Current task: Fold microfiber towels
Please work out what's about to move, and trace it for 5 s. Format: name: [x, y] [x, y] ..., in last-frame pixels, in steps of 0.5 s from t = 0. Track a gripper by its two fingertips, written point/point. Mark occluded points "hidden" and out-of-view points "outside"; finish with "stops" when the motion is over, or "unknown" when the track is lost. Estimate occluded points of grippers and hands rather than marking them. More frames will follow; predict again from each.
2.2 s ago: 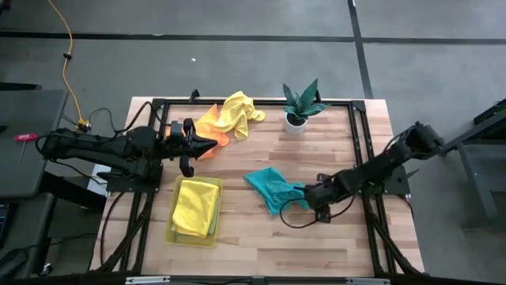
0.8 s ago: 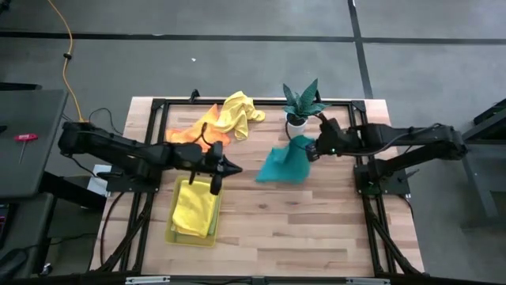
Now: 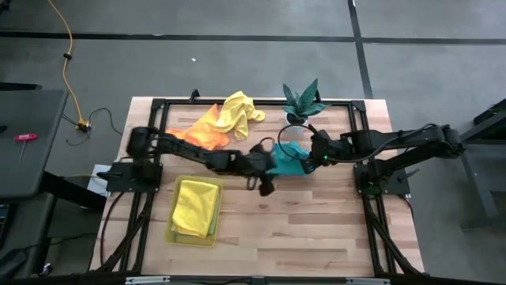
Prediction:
teal microfiber towel: [287, 161] [289, 162] [283, 160] [278, 158] [285, 157] [303, 155] [306, 156] [280, 162] [257, 160] [250, 160] [250, 160]
robot's left gripper: [277, 167]/[279, 174] [291, 157]/[295, 165] [286, 157]/[287, 158] [276, 143]/[276, 143] [240, 131]/[240, 131] [236, 121]/[236, 121] [254, 152]/[254, 154] [243, 180]/[244, 183] [240, 182]/[241, 185] [236, 166]/[241, 173] [232, 167]/[239, 175]
robot's right gripper: [307, 159]/[307, 159] [307, 156]/[307, 156] [306, 156]/[306, 156] [304, 153]/[304, 153] [308, 149]/[308, 149] [316, 134]/[316, 134] [314, 139]/[314, 139] [276, 149]/[276, 149] [253, 144]/[253, 144] [257, 147]/[257, 147] [258, 148]/[258, 148]

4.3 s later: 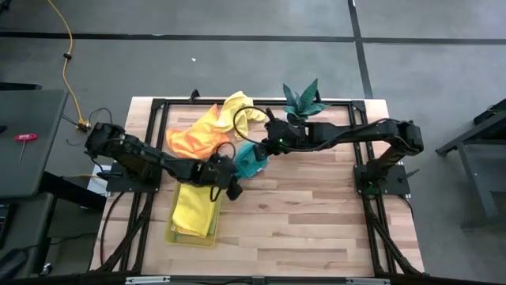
teal microfiber towel: [250, 160] [250, 160] [250, 160] [250, 160] [251, 160] [253, 159] [259, 152] [267, 137] [270, 142] [266, 170] [266, 179]
robot's left gripper: [239, 172]/[241, 176] [234, 166]/[240, 174] [229, 164]/[235, 173] [227, 166]/[234, 175] [228, 173]/[234, 180] [230, 175]/[230, 176] [233, 148]/[233, 148] [233, 118]/[233, 118] [232, 138]/[232, 138] [232, 177]/[232, 177] [232, 199]/[232, 199]
robot's right gripper: [257, 147]/[257, 147] [258, 148]/[258, 148] [258, 148]/[258, 148] [258, 148]/[258, 148] [258, 147]/[258, 147] [260, 146]/[260, 146] [293, 141]/[293, 141] [307, 125]/[307, 125] [310, 145]/[310, 145] [305, 185]/[305, 185] [307, 210]/[307, 210]

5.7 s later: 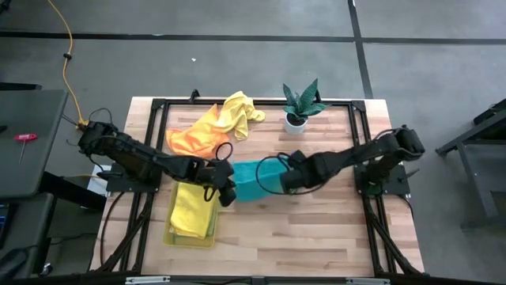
teal microfiber towel: [266, 178] [266, 177] [268, 176] [269, 175] [270, 174] [270, 174] [270, 174] [270, 174] [275, 174] [291, 175] [302, 175]
robot's left gripper: [236, 185]/[236, 185] [236, 175]/[236, 175] [237, 175]/[237, 175] [232, 168]/[234, 170] [230, 151]/[233, 157] [215, 148]/[214, 154] [213, 146]/[211, 152] [213, 145]/[212, 151] stops
robot's right gripper: [301, 173]/[301, 173] [301, 168]/[301, 168] [301, 161]/[301, 161] [300, 158]/[303, 157] [308, 159]/[315, 153] [307, 165]/[313, 163] [299, 170]/[306, 166] [299, 171]/[305, 169] [303, 169]/[304, 169] [310, 170]/[310, 170] [339, 176]/[339, 176]

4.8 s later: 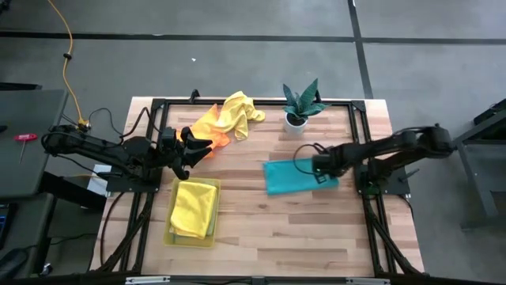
teal microfiber towel: [300, 176] [304, 175] [303, 174] [299, 174] [293, 174] [287, 174] [282, 175] stops
robot's right gripper: [333, 173]/[333, 173] [335, 173]/[335, 173] [331, 169]/[331, 169] [327, 168]/[327, 168] [307, 161]/[307, 161] [286, 172]/[286, 172] [276, 179]/[276, 179] [267, 179]/[272, 178] [297, 168]/[305, 164] [292, 179]/[300, 177] [297, 181]/[298, 181]

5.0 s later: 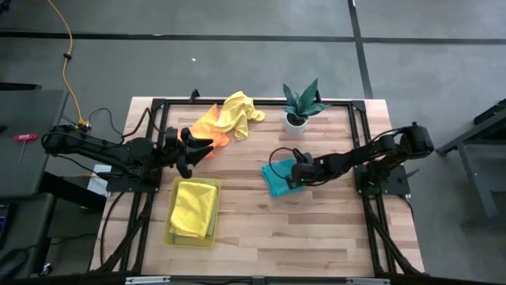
teal microfiber towel: [283, 177] [271, 178] [258, 189] [255, 201] [253, 203] [251, 203] [247, 203] [218, 200] [190, 196] [193, 207] [191, 198]
robot's left gripper: [214, 141]/[214, 147] [216, 134]/[217, 140] [237, 157]/[236, 171] [252, 183]/[246, 196] [254, 187]/[247, 201] [251, 192]/[245, 203] [245, 193]/[244, 194] [209, 186]/[209, 186] [184, 193]/[184, 193] [188, 204]/[188, 204] [183, 196]/[183, 196]
robot's right gripper: [297, 181]/[298, 181] [279, 175]/[279, 175] [262, 185]/[262, 185] [259, 196]/[259, 196] [256, 199]/[256, 199] [257, 195]/[257, 195] [257, 189]/[257, 188] [274, 158]/[278, 145] [278, 153]/[282, 141] stops

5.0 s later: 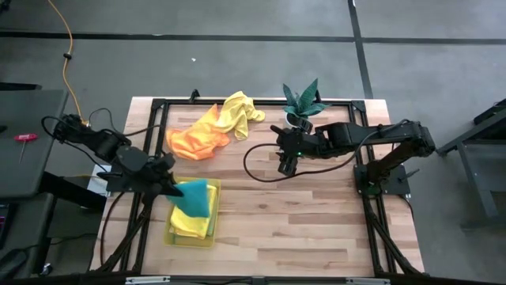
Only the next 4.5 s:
teal microfiber towel: [191, 198] [186, 214] [183, 226] [185, 220] [187, 214] [188, 212] stops
translucent yellow bin: [192, 212] [192, 212] [191, 212] [188, 209] [185, 207] stops
robot's left gripper: [183, 196]/[183, 196] [179, 194]/[179, 194] [179, 221]/[179, 221] [191, 211]/[191, 211] [192, 205]/[192, 206] [187, 198]/[188, 201] [185, 178]/[185, 185] [196, 195]/[196, 195] [191, 187]/[191, 187] [208, 159]/[208, 159]
robot's right gripper: [277, 153]/[282, 141] [277, 152]/[282, 141] [278, 151]/[283, 139] [278, 150]/[284, 139] [277, 150]/[284, 139] [277, 150]/[284, 140] [277, 150]/[284, 139] [278, 149]/[285, 138] [282, 150]/[288, 139] [295, 148]/[301, 136]

